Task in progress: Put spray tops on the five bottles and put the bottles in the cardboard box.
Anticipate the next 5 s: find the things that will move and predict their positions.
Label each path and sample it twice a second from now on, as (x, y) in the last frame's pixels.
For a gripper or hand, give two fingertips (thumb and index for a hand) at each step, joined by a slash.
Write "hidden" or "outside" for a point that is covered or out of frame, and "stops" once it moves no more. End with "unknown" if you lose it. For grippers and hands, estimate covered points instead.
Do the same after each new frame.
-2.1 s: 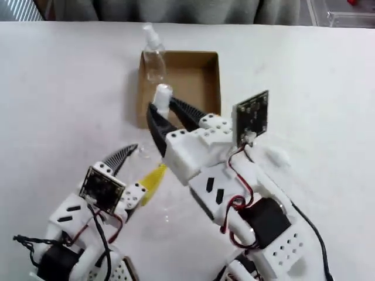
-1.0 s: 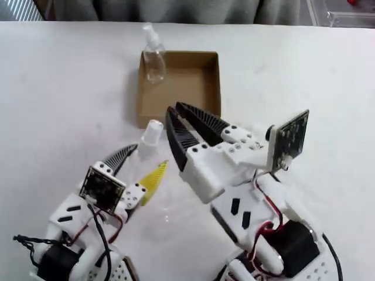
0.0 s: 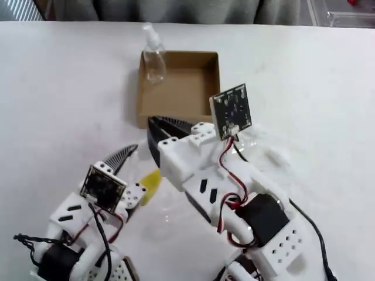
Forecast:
clear plastic bottle: (141, 169) (136, 161) (133, 143) (144, 131) (154, 119) (156, 117) (156, 117) (154, 119) (154, 112) (153, 84) (154, 77)
white spray top: (150, 135) (140, 127) (128, 108) (140, 92) (151, 76) (150, 76) (150, 77) (145, 83) (141, 81) (142, 56) (145, 53)
left gripper: (138, 144)/(168, 161) (129, 135)/(160, 148) (119, 116)/(153, 126) (130, 103)/(164, 113) (141, 90)/(175, 99) (142, 88)/(176, 97) (142, 88)/(176, 97) (138, 91)/(174, 99) (133, 87)/(171, 94) (137, 63)/(169, 66) (139, 61)/(168, 62)
right gripper: (148, 118)/(155, 116) (182, 101)/(187, 99) (184, 125)/(190, 123) (167, 140)/(173, 135) (149, 156)/(156, 148) (153, 149)/(159, 143) (155, 148)/(160, 142) (157, 144)/(162, 140) (158, 146)/(163, 143) (157, 150)/(162, 148) (157, 150)/(162, 148)

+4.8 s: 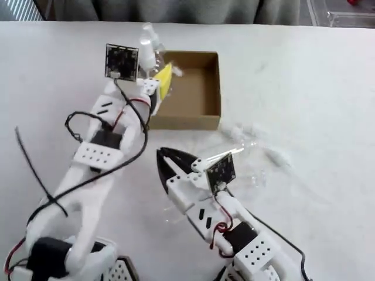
left gripper: (141, 60)/(171, 63) (137, 61)/(162, 62) (139, 62)/(164, 62) (138, 62)/(162, 61) (137, 61)/(162, 61) (137, 61)/(163, 61) (132, 62)/(168, 64) (127, 67)/(171, 71) (124, 80)/(168, 84) (110, 104)/(157, 108) (83, 146)/(132, 147)
right gripper: (157, 150)/(162, 148) (157, 150)/(162, 148) (156, 150)/(161, 148) (156, 150)/(161, 148) (156, 150)/(161, 148) (156, 150)/(161, 148) (156, 150)/(161, 148) (157, 150)/(162, 147) (160, 148)/(165, 145) (164, 147)/(168, 145) (168, 149)/(173, 146)
human hand: outside outside (109, 279)/(116, 273) (97, 277)/(119, 275) (93, 275)/(117, 276) (87, 273)/(112, 277) (76, 273)/(103, 278) (69, 273)/(97, 279) outside outside outside

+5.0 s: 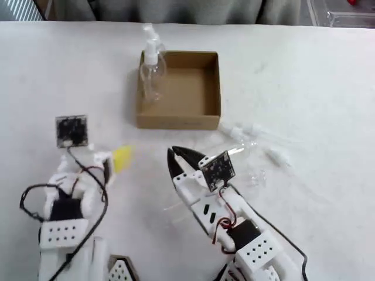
clear plastic bottle: (189, 211) (189, 211) (189, 211) hidden hidden hidden hidden (162, 160) (165, 169) (168, 167) (169, 166)
left gripper: (83, 146)/(132, 147) (76, 155)/(101, 154) (71, 160)/(82, 158) stops
right gripper: (168, 149)/(173, 146) (170, 165)/(177, 159) (172, 181)/(179, 171) (173, 198)/(176, 182) (174, 215)/(174, 193) (170, 210)/(173, 189) (157, 170)/(174, 165) (149, 151)/(176, 153) (152, 159)/(182, 156) (172, 150)/(202, 145) (214, 145)/(245, 141)

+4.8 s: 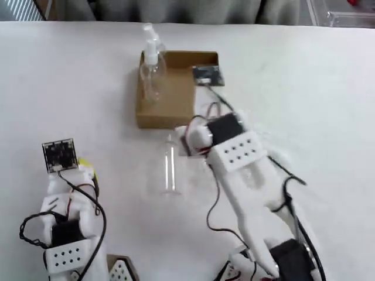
left gripper: (71, 160)/(81, 158) (72, 160)/(81, 159) (74, 160)/(83, 159) (79, 159)/(87, 158) (83, 159)/(91, 158) stops
right gripper: (185, 145)/(214, 139) (258, 145)/(292, 145) (288, 154)/(319, 153) (278, 159)/(309, 154) (265, 162)/(296, 153) (267, 163)/(295, 152) (269, 164)/(294, 151) (283, 169)/(306, 159) (303, 179)/(327, 171) (324, 188)/(348, 184) (328, 188)/(352, 182)

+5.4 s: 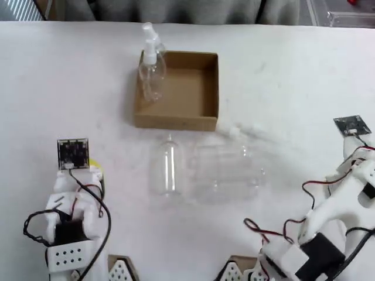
left gripper: (84, 159)/(91, 158) (84, 159)/(91, 159) (84, 159)/(91, 159) (84, 159)/(91, 159) (84, 159)/(91, 159) (84, 159)/(91, 159) (84, 159)/(91, 159) (84, 159)/(91, 159) (90, 154)/(97, 154) (108, 146)/(116, 146) (131, 140)/(144, 142)
right gripper: (328, 187)/(353, 179) (331, 193)/(349, 179) (329, 195)/(346, 181) (327, 195)/(341, 181) (326, 195)/(338, 183) (325, 194)/(334, 185) (322, 192)/(330, 187) (313, 188)/(322, 186) (296, 182)/(304, 181) (285, 177)/(293, 177) (286, 177)/(295, 177)

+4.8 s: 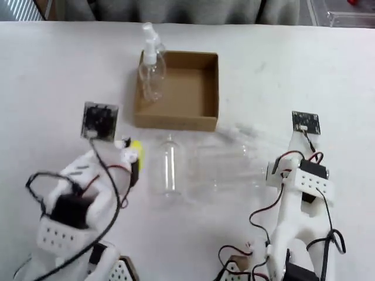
clear plastic bottle: (169, 166) (169, 166) (169, 166) (169, 166) (169, 166) (169, 166) (168, 166) (166, 166) (163, 167) (155, 159) (147, 149)
left gripper: (128, 138)/(137, 140) (134, 144)/(154, 145) (141, 149)/(172, 149) (145, 149)/(178, 148) (151, 151)/(181, 149) (155, 157)/(185, 155) (154, 157)/(185, 156) (154, 156)/(181, 155) (153, 156)/(179, 156) (141, 144)/(169, 145) (133, 135)/(162, 140)
right gripper: (287, 177)/(295, 177) (286, 178)/(294, 178) (286, 178)/(294, 178) (284, 178)/(292, 178) (282, 178)/(291, 178) (282, 178)/(291, 178) (282, 178)/(291, 178) (282, 178)/(291, 178) (282, 178)/(291, 178) (282, 178)/(291, 178) (269, 147)/(277, 146)

